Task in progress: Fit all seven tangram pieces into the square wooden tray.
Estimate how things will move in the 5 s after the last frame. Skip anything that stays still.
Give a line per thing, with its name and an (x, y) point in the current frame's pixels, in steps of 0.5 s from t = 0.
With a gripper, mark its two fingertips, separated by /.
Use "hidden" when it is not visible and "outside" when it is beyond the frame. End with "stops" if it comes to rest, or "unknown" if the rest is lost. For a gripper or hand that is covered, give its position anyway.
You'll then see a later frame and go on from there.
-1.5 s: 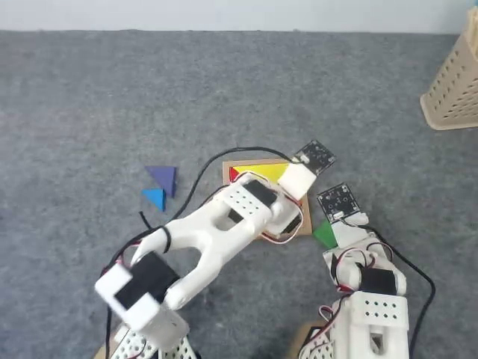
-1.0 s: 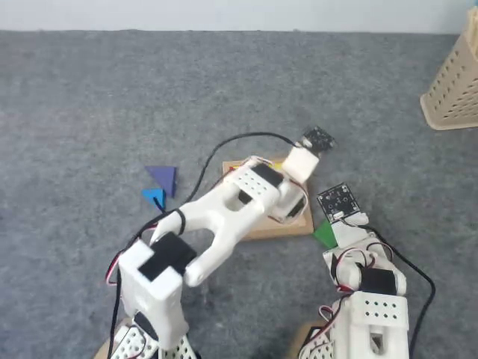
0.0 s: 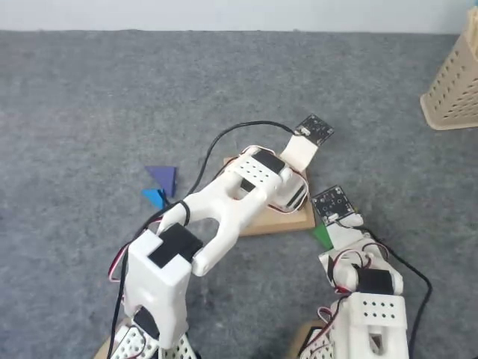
small brown triangle: (347, 217) (347, 217) (347, 217) (347, 217) (347, 217) hidden (347, 217) (347, 217) (347, 217) (351, 221) (358, 229)
left gripper: (280, 184)/(294, 194) (271, 181)/(286, 190) (263, 178)/(278, 185) (235, 165)/(252, 171) (155, 172)/(176, 171) (159, 183)/(178, 179) (165, 184)/(185, 181) stops
right gripper: (342, 255)/(335, 259) (333, 256)/(326, 260) (325, 257)/(318, 262) (325, 257)/(318, 262) (325, 257)/(318, 262) (346, 253)/(338, 257) (368, 223)/(357, 227) (358, 213)/(343, 216) (353, 207)/(334, 210) (357, 209)/(338, 211) (364, 215)/(345, 217)

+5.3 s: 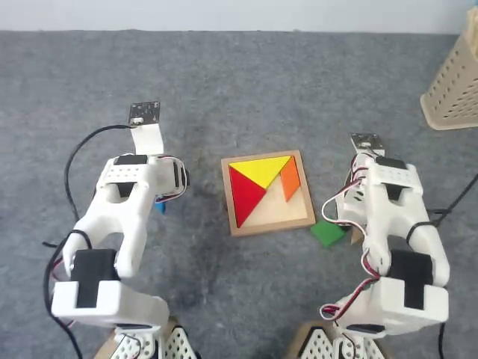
small brown triangle: (358, 232) (355, 229) (352, 225) (348, 218) (344, 211) (341, 207) hidden hidden (346, 184) (347, 186) (346, 188)
right gripper: (364, 223)/(345, 224) (357, 210)/(339, 214) (351, 201)/(334, 205) (350, 202)/(334, 206) (348, 203)/(334, 207) (342, 197)/(330, 201) (328, 182)/(317, 187) (318, 170)/(307, 176) (348, 179)/(337, 184) (353, 183)/(341, 187) (353, 184)/(341, 188)

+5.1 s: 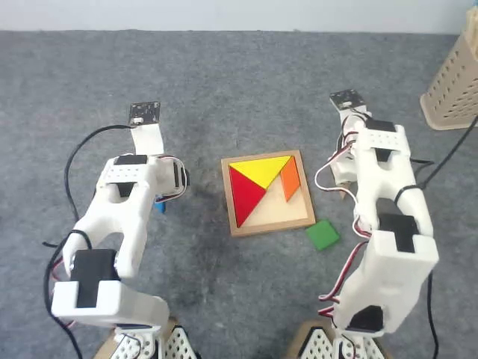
small brown triangle: (345, 188) (335, 193) (330, 197) (330, 198) hidden hidden hidden hidden (254, 180) (256, 179) (259, 177)
right gripper: (351, 184)/(339, 188) (341, 190)/(329, 194) (336, 194)/(324, 199) (335, 194)/(323, 199) (326, 187)/(314, 193) (306, 181)/(297, 188) (284, 177)/(277, 186) (261, 173)/(257, 184) (269, 179)/(261, 188) (273, 179)/(263, 187) (275, 175)/(265, 183)

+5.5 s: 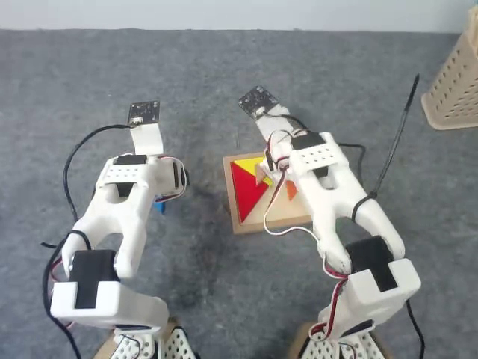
small brown triangle: (261, 174) hidden hidden hidden (277, 193) (278, 193) (279, 190) stops
right gripper: (276, 171)/(267, 179) (265, 171)/(255, 178) (273, 172)/(263, 179) (275, 184)/(265, 191) (281, 185)/(271, 193) (286, 187)/(275, 196) (288, 186)/(277, 194) (288, 182)/(277, 190) (290, 188)/(279, 196) (301, 201)/(288, 209) (315, 214)/(299, 224)

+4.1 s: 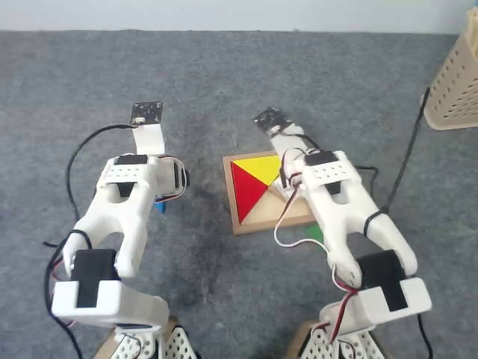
green square: (323, 235) hidden hidden hidden hidden hidden (322, 211) (317, 209) (303, 208) hidden hidden
right gripper: (291, 190)/(279, 197) (304, 203)/(291, 212) (318, 217)/(302, 227) (328, 227)/(310, 237) (331, 229)/(314, 239) (332, 221)/(315, 231) (331, 209)/(314, 217) (325, 205)/(308, 213) (310, 203)/(294, 212) (291, 205)/(275, 216) (271, 206)/(257, 219)

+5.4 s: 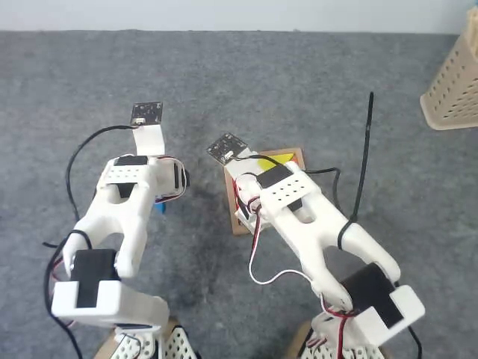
left gripper: (166, 184)/(187, 181) (166, 184)/(187, 181) (166, 184)/(187, 181) (166, 184)/(187, 181) (166, 184)/(187, 181) (166, 184)/(187, 181) (161, 181)/(182, 180) (150, 174)/(171, 171) (143, 171)/(164, 167) (141, 174)/(160, 168) (167, 170)/(188, 168)
right gripper: (264, 206)/(249, 219) (276, 194)/(261, 205) (275, 187)/(258, 199) (271, 190)/(255, 202) (275, 194)/(259, 206) (307, 199)/(289, 210) (347, 229)/(328, 237) (363, 249)/(344, 256) stops

